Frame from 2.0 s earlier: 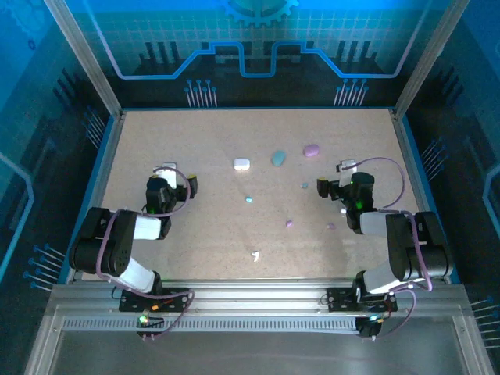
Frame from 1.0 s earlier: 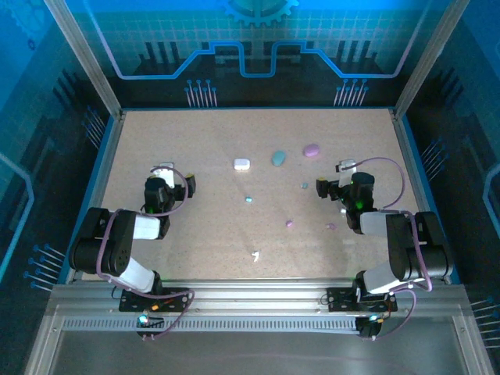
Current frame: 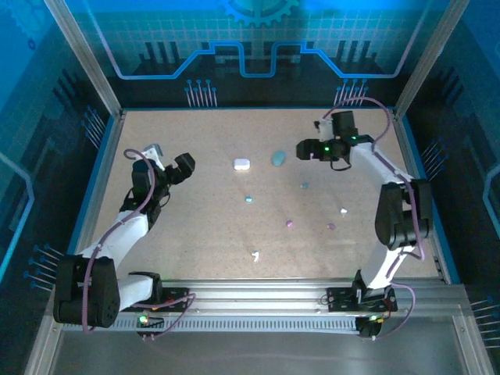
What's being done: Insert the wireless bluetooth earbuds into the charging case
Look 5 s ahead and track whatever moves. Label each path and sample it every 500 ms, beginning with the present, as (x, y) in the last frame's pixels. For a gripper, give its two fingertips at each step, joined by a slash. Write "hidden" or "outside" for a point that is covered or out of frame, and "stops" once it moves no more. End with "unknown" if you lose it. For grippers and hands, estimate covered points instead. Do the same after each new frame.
white charging case: (242, 164) (242, 164) (242, 164) (241, 166) (241, 170) hidden hidden (243, 159) (249, 159) stops
robot's left gripper: (168, 167)/(188, 156) (177, 172)/(196, 162) (173, 174)/(193, 164) (173, 175)/(193, 165) (173, 176)/(193, 166) (172, 177)/(193, 166) (173, 177)/(193, 166) (202, 164)/(215, 161) (240, 161)/(249, 163) (248, 163)/(253, 164) (251, 165)/(254, 166)
robot's right gripper: (299, 152)/(316, 153) (249, 157)/(264, 153) (232, 160)/(248, 155) (230, 165)/(244, 161) (233, 174)/(244, 166) (237, 176)/(244, 167) (238, 181)/(244, 174) (249, 159)/(255, 149) (253, 170)/(258, 157) (251, 170)/(256, 156) (255, 177)/(262, 158)

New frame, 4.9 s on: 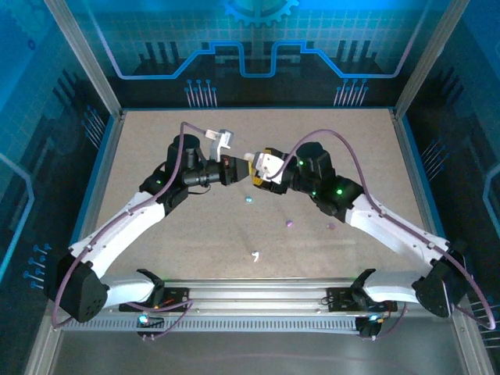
white charging case: (251, 159) (253, 159) (253, 159) (252, 162) (252, 162) (249, 175) (249, 174) (249, 173) (249, 173) (245, 174) (237, 176)
robot's left gripper: (250, 164)/(253, 165) (254, 163)/(256, 164) (254, 163)/(257, 165) (253, 167)/(257, 169) (255, 168)/(257, 169) (250, 175)/(251, 178) (249, 173)/(251, 177) (250, 174)/(252, 178) (252, 177)/(254, 182) (244, 176)/(246, 181) (238, 180)/(241, 184)
robot's right gripper: (254, 175)/(260, 157) (255, 171)/(261, 153) (256, 169)/(260, 155) (257, 172)/(260, 158) (257, 173)/(260, 158) (270, 164)/(280, 142) (261, 178)/(269, 163) (258, 175)/(266, 163) (257, 168)/(265, 155) (315, 144)/(329, 142) (326, 194)/(339, 200)

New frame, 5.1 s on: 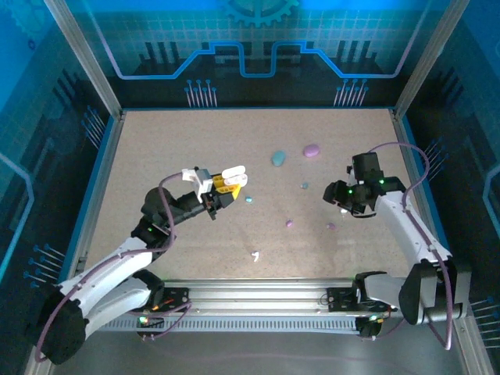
white charging case: (235, 177) (236, 179) (243, 184) (243, 184) (243, 184) (243, 184) (245, 184) (253, 185) (257, 182) (254, 180) (253, 180)
white earbud: (343, 211) (343, 211) (343, 211) (343, 211) (343, 211) (344, 211) (344, 212) hidden hidden (304, 214) (301, 222)
robot's left gripper: (236, 179)/(239, 184) (237, 182)/(239, 186) (243, 187)/(246, 191) (243, 187)/(246, 191) (243, 187)/(246, 191) (244, 187)/(246, 191) (244, 186)/(246, 191) (255, 189)/(258, 193) (257, 185)/(260, 189) (254, 182)/(257, 187) (254, 183)/(257, 187)
robot's right gripper: (328, 197)/(341, 203) (337, 202)/(350, 208) (337, 203)/(350, 207) (337, 205)/(349, 208) (337, 208)/(347, 211) (340, 209)/(347, 211) (339, 209)/(346, 211) (327, 179)/(334, 181) (319, 182)/(326, 183) (301, 212)/(307, 214) (298, 222)/(305, 223)

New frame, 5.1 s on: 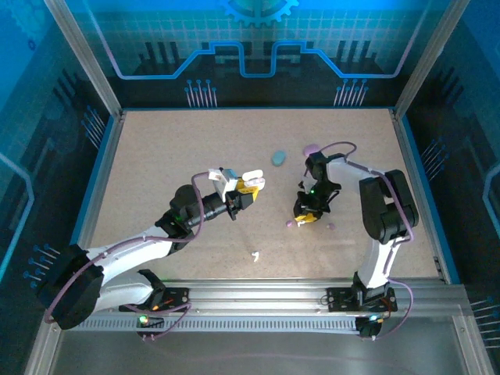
white charging case: (253, 180) (254, 180) (254, 180) (254, 180) (254, 180) (262, 179) (277, 175) (278, 172) (278, 169) stops
robot's left gripper: (254, 183)/(257, 187) (254, 184)/(258, 188) (254, 184)/(258, 188) (254, 183)/(257, 188) (254, 183)/(257, 188) (262, 184)/(265, 188) (279, 176)/(283, 180) (279, 172)/(283, 176) stops
robot's right gripper: (297, 220)/(304, 221) (300, 216)/(307, 217) (300, 217)/(308, 217) (301, 217)/(308, 217) (304, 216)/(311, 216) (302, 164)/(308, 164) (280, 159)/(285, 158) (274, 164)/(280, 163) (272, 166)/(278, 165) stops

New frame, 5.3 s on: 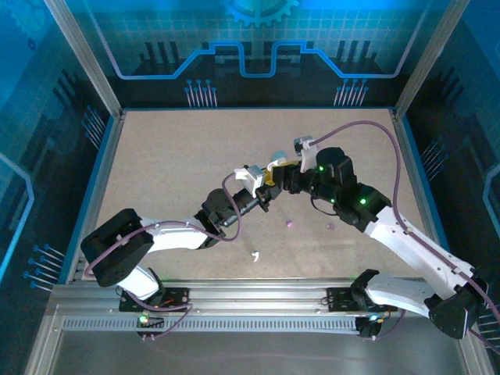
white charging case: (278, 168) (270, 170) (230, 170) (207, 176) (200, 180) (198, 180) (199, 180) (200, 180) (204, 180) (214, 180) (228, 180)
white earbud: hidden (276, 170) (236, 169) (212, 175) (205, 180) (203, 180) (205, 180) (205, 180) (209, 181) (219, 181) (234, 181)
white earbud: (255, 255) (255, 255) (255, 255) (255, 255) (255, 255) (257, 255) (264, 253) (269, 252) (269, 252) hidden hidden
robot's left gripper: (278, 171)/(283, 175) (271, 173)/(275, 177) (228, 169)/(233, 173) (207, 180)/(212, 184) (200, 183)/(206, 187) (199, 183)/(204, 187) (201, 183)/(206, 186) (201, 183)/(207, 186) (202, 183)/(208, 186) (211, 183)/(216, 187) (239, 182)/(243, 185)
robot's right gripper: (273, 169)/(282, 167) (291, 161)/(305, 158) (295, 199)/(307, 202) (262, 248)/(273, 248) (250, 252)/(261, 251) (252, 253)/(261, 252) (262, 251)/(270, 248) (263, 251)/(272, 247) (264, 250)/(271, 247) (266, 238)/(273, 235) (278, 183)/(285, 181)

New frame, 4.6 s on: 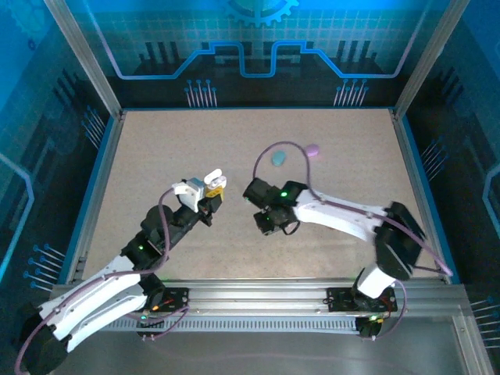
white charging case: (216, 180) (232, 179) (247, 178) (263, 177) (264, 177) (264, 177) (265, 178) (267, 180) (268, 182) (270, 188) (270, 189)
white earbud: (221, 181) (237, 180) (252, 180) (268, 179) hidden hidden hidden hidden (274, 185) (274, 190) (274, 191)
white earbud: hidden hidden hidden (262, 180) (261, 180) (261, 180) (262, 182) (264, 184) (265, 187) (266, 192) (266, 193)
robot's left gripper: (215, 183)/(221, 186) (247, 182)/(251, 186) (265, 182)/(268, 186) (265, 181)/(269, 185) (266, 180)/(269, 185) (266, 180)/(269, 184) (265, 179)/(269, 183) (266, 179)/(269, 184) (269, 186)/(272, 191) stops
robot's right gripper: (267, 226)/(273, 224) (278, 178)/(284, 175) (275, 170)/(282, 167) (271, 169)/(277, 166) (270, 174)/(277, 170) (269, 176)/(277, 171) (269, 175)/(282, 169) (270, 171)/(283, 166) (274, 156)/(287, 154) (266, 172)/(278, 170) (267, 175)/(278, 173)

